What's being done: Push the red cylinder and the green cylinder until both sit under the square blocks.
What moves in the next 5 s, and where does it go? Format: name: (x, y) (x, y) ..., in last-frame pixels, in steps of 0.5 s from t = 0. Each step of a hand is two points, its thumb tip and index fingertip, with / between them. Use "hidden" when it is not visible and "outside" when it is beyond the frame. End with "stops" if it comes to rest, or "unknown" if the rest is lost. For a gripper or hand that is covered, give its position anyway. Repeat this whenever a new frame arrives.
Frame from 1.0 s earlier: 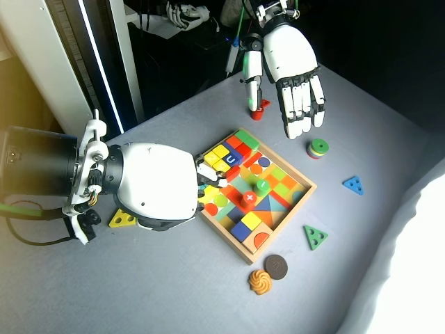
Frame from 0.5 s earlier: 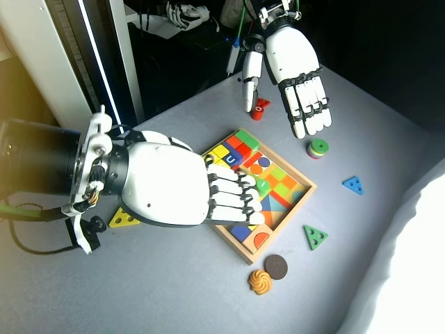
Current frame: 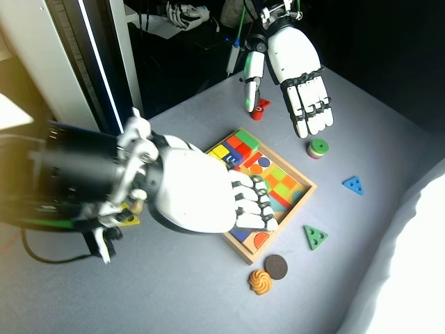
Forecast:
red cylinder with cross mark: hidden (248, 200) hidden hidden hidden hidden hidden (218, 206) (213, 206) (211, 205) hidden
left robot hand: (216, 167)/(264, 182) (233, 174)/(260, 183) (239, 179)/(261, 188) (240, 180)/(262, 190) (240, 181)/(262, 191) (234, 183)/(257, 193) (226, 185)/(249, 197) (208, 187)/(233, 200) (192, 188)/(216, 201) (195, 184)/(217, 197) (214, 173)/(238, 185)

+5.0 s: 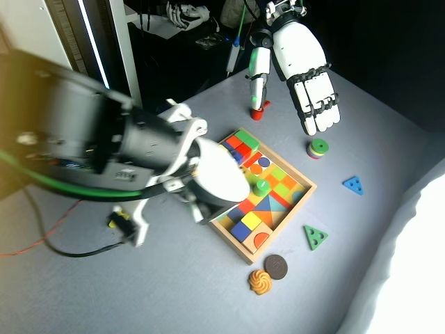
left robot hand: (214, 173)/(238, 185) (243, 169)/(264, 178) (250, 174)/(271, 183) (249, 174)/(269, 184) (242, 176)/(263, 186) (222, 178)/(244, 189) (213, 180)/(233, 191) (214, 180)/(234, 191) (212, 180)/(233, 192) (208, 181)/(229, 192) (213, 178)/(234, 191)

